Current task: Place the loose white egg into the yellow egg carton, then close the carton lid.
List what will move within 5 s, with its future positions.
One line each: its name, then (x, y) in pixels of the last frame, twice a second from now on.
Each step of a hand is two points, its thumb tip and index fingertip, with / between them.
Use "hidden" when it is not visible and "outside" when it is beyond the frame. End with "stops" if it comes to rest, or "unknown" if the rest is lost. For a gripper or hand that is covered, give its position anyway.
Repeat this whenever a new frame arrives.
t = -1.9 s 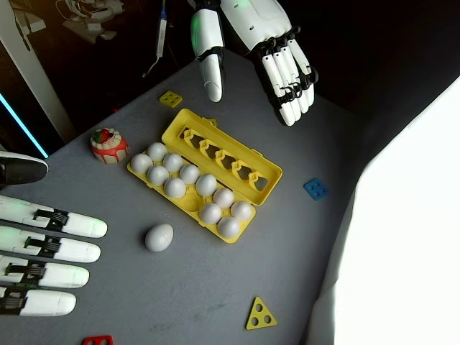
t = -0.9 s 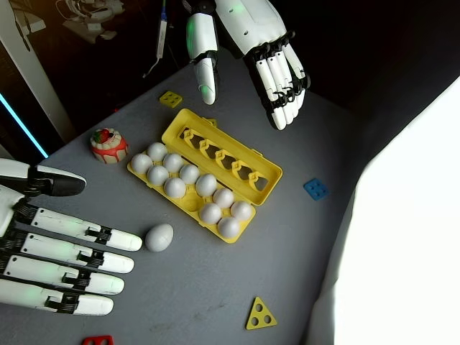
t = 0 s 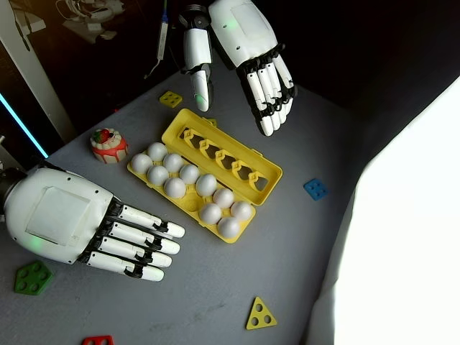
white egg: (159, 237) (159, 237) (159, 237) (159, 237) (159, 237) (159, 237) (159, 237) (159, 237) (164, 227) (171, 213) (176, 195)
left robot hand: (131, 213)/(183, 232) (139, 215)/(189, 238) (146, 215)/(193, 249) (150, 217)/(194, 255) (151, 223)/(195, 258) (151, 226)/(195, 255) (150, 227)/(190, 251) (150, 228)/(186, 249) (156, 217)/(190, 237) (164, 203)/(195, 224) (171, 184)/(200, 206)
right robot hand: (204, 110)/(268, 134) (198, 114)/(256, 139) (196, 115)/(250, 139) (196, 116)/(248, 140) (196, 115)/(249, 140) (197, 115)/(250, 139) (198, 114)/(251, 139) (198, 114)/(251, 139) (190, 116)/(242, 142) (179, 118)/(231, 146) (175, 118)/(227, 147)

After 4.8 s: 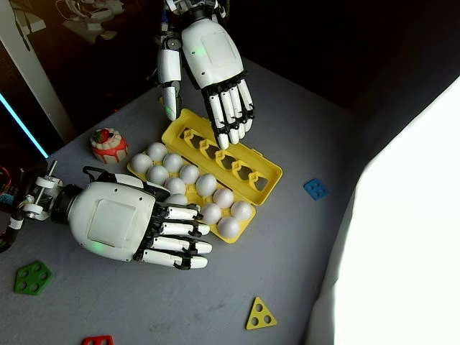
white egg: (175, 206) (178, 180) (186, 189) (191, 186) (196, 184) (199, 182) (200, 183) (201, 183) hidden (192, 201) (192, 201)
left robot hand: (169, 194)/(199, 216) (173, 170)/(202, 190) (181, 177)/(206, 196) (186, 174)/(211, 193) (191, 172)/(217, 191) (194, 171)/(220, 189) (195, 171)/(221, 190) (197, 170)/(223, 191) (198, 152)/(247, 202) (194, 173)/(252, 232) (141, 195)/(203, 257)
right robot hand: (172, 119)/(224, 148) (179, 117)/(231, 146) (185, 116)/(239, 144) (186, 116)/(239, 144) (186, 116)/(239, 144) (186, 116)/(238, 144) (185, 116)/(238, 144) (185, 116)/(239, 144) (186, 116)/(239, 144) (187, 116)/(241, 145) (208, 115)/(254, 142)

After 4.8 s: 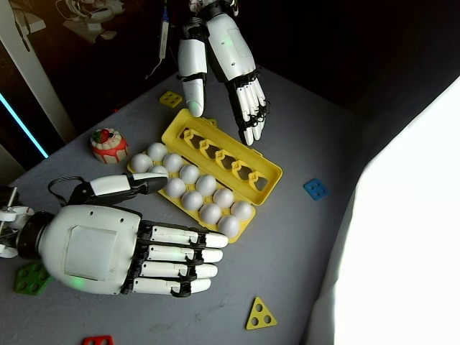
white egg: (192, 201) (192, 201) (192, 201) (192, 201) (192, 201) (192, 201) (191, 201) (187, 205) (184, 208) stops
yellow egg carton: (205, 176) (205, 176) (205, 176) (205, 176) (205, 176) (205, 176) (204, 177) (202, 180) (197, 184) (192, 188) (189, 193)
left robot hand: (167, 181)/(227, 241) (101, 216)/(167, 281) (67, 245)/(130, 318) (63, 248)/(127, 324) (63, 249)/(126, 326) (64, 247)/(126, 326) (63, 250)/(127, 329) (65, 246)/(130, 324) (67, 242)/(132, 319) stops
right robot hand: (196, 116)/(249, 144) (225, 114)/(262, 138) (238, 115)/(254, 137) (240, 119)/(252, 138) (237, 127)/(247, 144) (235, 131)/(241, 147) (230, 134)/(238, 149) (228, 136)/(236, 151) (213, 137)/(226, 156) (189, 135)/(211, 162) (139, 141)/(175, 172)

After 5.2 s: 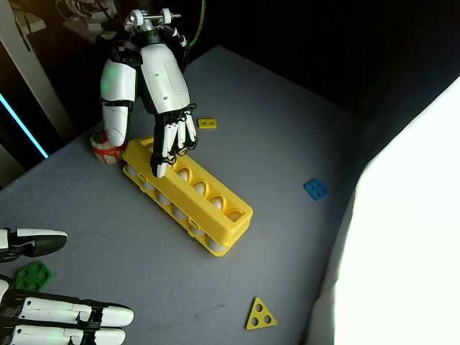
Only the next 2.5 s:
left robot hand: (66, 239)/(133, 316) (70, 230)/(138, 302) (71, 227)/(138, 298) (74, 225)/(138, 295) (76, 222)/(113, 277) (77, 216)/(94, 275)
right robot hand: (116, 144)/(158, 177) (115, 147)/(154, 177) (124, 146)/(164, 176) (156, 138)/(202, 169) (170, 129)/(213, 158) (172, 127)/(204, 136)

